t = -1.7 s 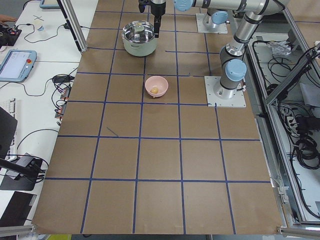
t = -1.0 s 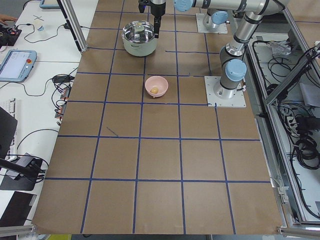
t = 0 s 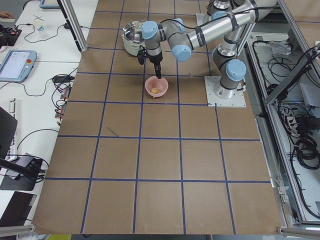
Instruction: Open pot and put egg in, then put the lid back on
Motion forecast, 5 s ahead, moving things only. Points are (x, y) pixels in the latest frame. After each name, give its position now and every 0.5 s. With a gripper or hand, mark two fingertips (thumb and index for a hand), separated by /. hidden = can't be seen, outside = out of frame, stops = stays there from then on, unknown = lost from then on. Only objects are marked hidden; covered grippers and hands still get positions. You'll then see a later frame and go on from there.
right gripper: (159, 79)/(159, 76) (159, 84)/(159, 80) (159, 88)/(159, 84) (159, 91)/(159, 87) (158, 91)/(158, 87) (157, 91)/(156, 87) (155, 92)/(155, 88) stops
human hand: (7, 17)/(14, 18) (6, 18)/(11, 18) (4, 18)/(8, 18) (2, 19)/(6, 18) (2, 19)/(6, 18) (2, 19)/(6, 18) stops

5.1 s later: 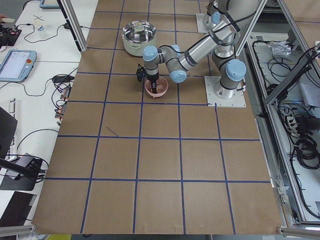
brown egg: (154, 91) (154, 90) (153, 90) (152, 83) (150, 74) (149, 63) (148, 51) (148, 39) (148, 35) stops
right gripper: (154, 94)/(154, 89) (154, 93)/(154, 89) (154, 93)/(154, 89) (153, 87)/(153, 83) (152, 77)/(151, 73) (151, 67)/(150, 63) (149, 54)/(149, 51) (148, 42)/(148, 39) (148, 39)/(148, 35) stops
human hand: (5, 22)/(8, 17) (5, 18)/(8, 15) (5, 14)/(9, 13) (5, 15)/(9, 14) (5, 19)/(9, 16) stops

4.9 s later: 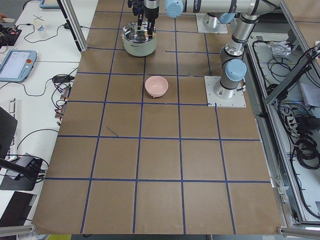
brown egg: (150, 34) (146, 34) (143, 33) (140, 32) (138, 32) hidden hidden hidden hidden hidden hidden
glass pot lid: (138, 31) hidden hidden hidden hidden hidden hidden (141, 2) (141, 18) (140, 27) (138, 30)
right gripper: (150, 38)/(150, 34) (147, 37)/(147, 34) (144, 37)/(144, 33) (141, 36)/(141, 32) (139, 36)/(139, 32) (143, 37)/(143, 33) (147, 37)/(147, 34) (152, 38)/(152, 35) stops
left gripper: (139, 29)/(139, 26) outside outside outside outside outside outside outside (142, 20)/(142, 18) (141, 23)/(141, 20) (139, 26)/(139, 24)

